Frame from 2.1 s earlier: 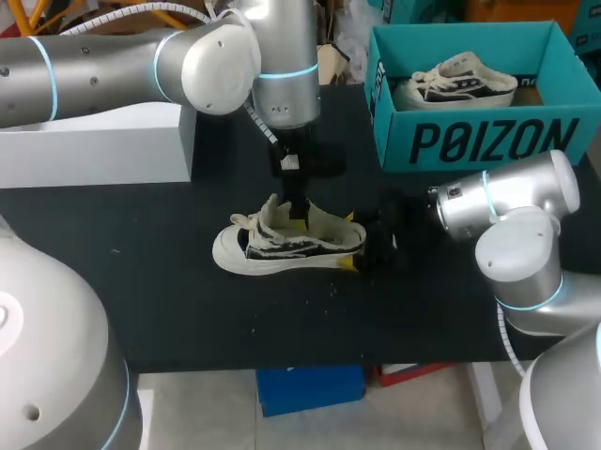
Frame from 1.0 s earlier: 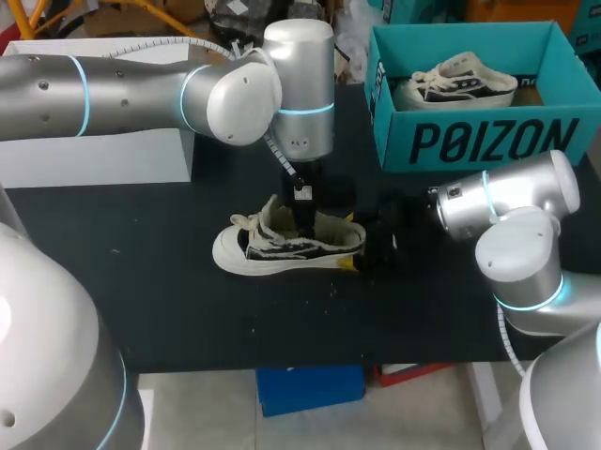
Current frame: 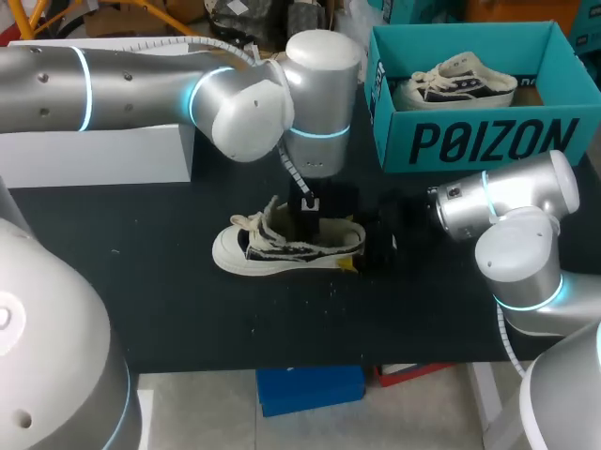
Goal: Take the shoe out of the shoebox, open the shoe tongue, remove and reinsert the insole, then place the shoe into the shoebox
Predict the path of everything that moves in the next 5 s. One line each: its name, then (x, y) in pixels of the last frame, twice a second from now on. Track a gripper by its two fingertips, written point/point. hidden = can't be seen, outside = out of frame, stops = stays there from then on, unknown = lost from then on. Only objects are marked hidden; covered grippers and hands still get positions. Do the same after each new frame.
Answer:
robot's left gripper: (303, 252)/(303, 261) (298, 255)/(298, 263) (293, 252)/(292, 260) (293, 258)/(293, 260) (299, 259)/(299, 260) (296, 249)/(296, 250) (297, 243)/(297, 244) (295, 241)/(295, 241) (308, 243)/(303, 259) (317, 241)/(312, 257) (333, 236)/(328, 250)

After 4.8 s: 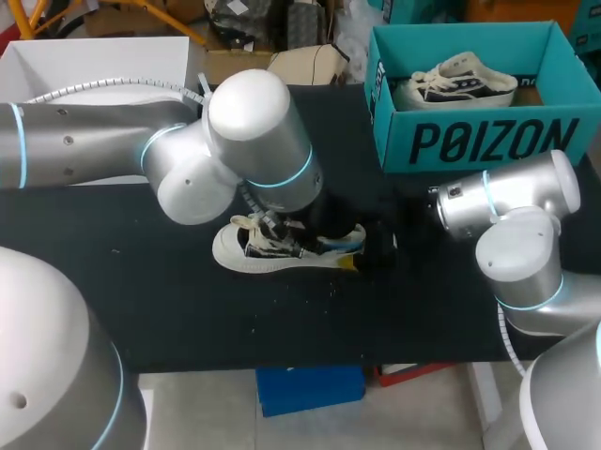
blue and white insole: (295, 245) (296, 244) (297, 244) (309, 241) (328, 215) (351, 178) (353, 176) (348, 158) (348, 135) (355, 114) (367, 96)
robot's left gripper: (329, 240)/(324, 255) (338, 235)/(334, 246) (340, 240)/(339, 243) (346, 237)/(345, 240) (353, 199)/(352, 202) (363, 154)/(362, 157) (360, 153)/(359, 156) (339, 122)/(338, 124) (334, 93)/(333, 95) (344, 63)/(343, 65) (359, 46)/(358, 48)

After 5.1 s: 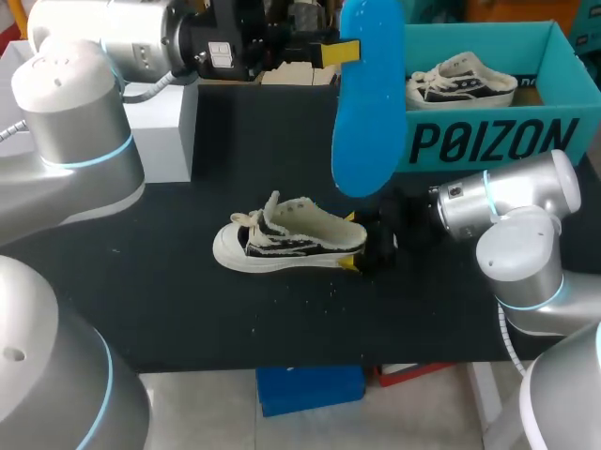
robot's right gripper: (337, 261)/(339, 231) (346, 261)/(343, 226) (356, 259)/(350, 223) (348, 252)/(342, 217) (343, 256)/(337, 220) (338, 254)/(334, 218) (338, 251)/(332, 215) (335, 250)/(329, 214) (338, 252)/(331, 213) (344, 261)/(339, 222) (345, 264)/(342, 227)

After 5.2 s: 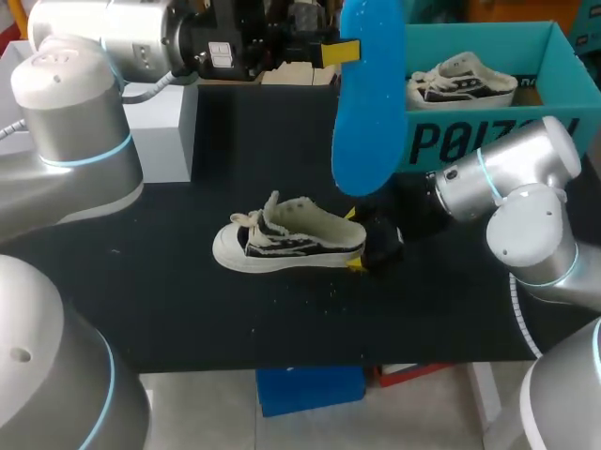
black and white canvas shoe: (289, 238) (289, 238) (289, 238) (289, 238) (289, 238) (289, 238) (289, 238) (289, 233) (309, 200) (324, 188) (321, 196)
robot's right gripper: (345, 265)/(342, 229) (346, 267)/(343, 231) (355, 248)/(349, 212) (335, 229)/(328, 199) (314, 234)/(308, 203) (301, 235)/(296, 207) (297, 228)/(295, 220) (296, 224)/(296, 224) (316, 174)/(316, 174) (339, 171)/(340, 171) (336, 187)/(337, 187)

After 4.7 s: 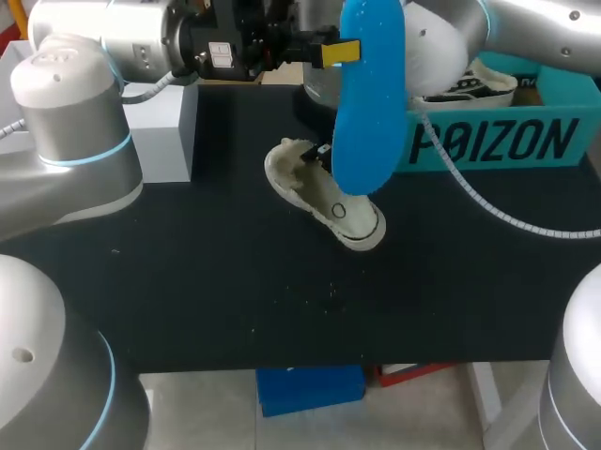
black and white canvas shoe: (325, 193) (319, 198) (319, 206) (322, 216) stops
blue and white insole: (370, 93) (370, 93) (370, 93) (370, 93) (370, 93) (370, 93) (370, 93) (370, 98) (360, 105) (354, 153) (344, 208)
robot's left gripper: (360, 46)/(358, 48) (360, 46)/(358, 48) (360, 46)/(358, 48) (360, 46)/(358, 48) (360, 46)/(358, 48) (360, 46)/(358, 48) (360, 46)/(358, 48) (364, 65)/(363, 67) (364, 81)/(363, 85) (366, 163)/(364, 168) (348, 215)/(347, 219)
robot's right gripper: (336, 178)/(336, 178) (338, 192)/(338, 191) (323, 207)/(323, 207) (335, 218)/(336, 218) (319, 190)/(352, 199) (328, 164)/(370, 181) (338, 161)/(369, 186) (354, 137)/(370, 172) (358, 137)/(367, 173) stops

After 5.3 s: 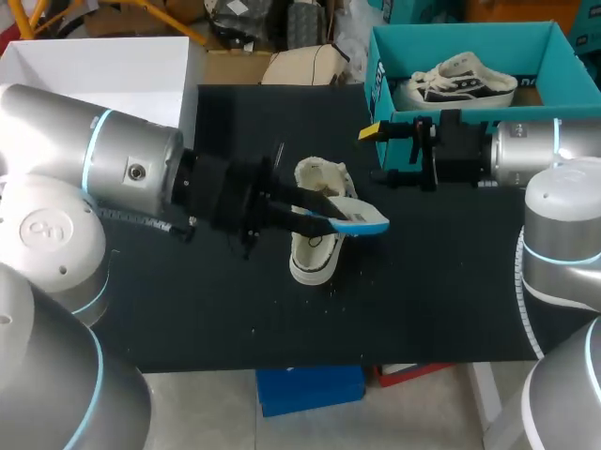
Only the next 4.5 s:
blue and white insole: (343, 214) (347, 233) (346, 248) (335, 251) (317, 227) (305, 199) (304, 189) stops
robot's left gripper: (349, 221)/(348, 226) (361, 282)/(360, 284) (350, 286)/(348, 288) (334, 294)/(332, 296) (306, 268)/(305, 270) (306, 234)/(305, 236) (305, 225)/(305, 227) stops
robot's right gripper: (359, 138)/(367, 173) (359, 138)/(367, 173) (359, 138)/(367, 173) (359, 138)/(367, 173) (359, 138)/(367, 173) (359, 138)/(367, 173) (359, 138)/(367, 173) (352, 143)/(357, 177) (343, 162)/(342, 190) (317, 174)/(322, 197)

